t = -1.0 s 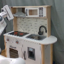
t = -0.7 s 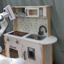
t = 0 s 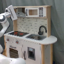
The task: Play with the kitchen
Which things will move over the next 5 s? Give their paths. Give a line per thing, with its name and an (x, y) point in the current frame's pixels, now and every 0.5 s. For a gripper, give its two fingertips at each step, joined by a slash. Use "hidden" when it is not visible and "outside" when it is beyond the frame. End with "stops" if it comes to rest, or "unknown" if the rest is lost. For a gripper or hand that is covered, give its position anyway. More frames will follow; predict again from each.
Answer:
gripper: (18, 10)/(18, 10) (22, 12)/(22, 12) (23, 11)/(23, 11) (27, 12)/(27, 12) (28, 11)/(28, 11) (28, 12)/(28, 12) (28, 13)/(28, 13) (28, 14)/(28, 14) (29, 14)/(29, 14) (29, 15)/(29, 15) (30, 15)/(30, 15)

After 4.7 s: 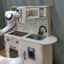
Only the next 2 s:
gripper: (30, 15)/(30, 15) (30, 15)/(30, 15) (30, 15)/(30, 15) (30, 14)/(30, 14) (29, 14)/(29, 14)

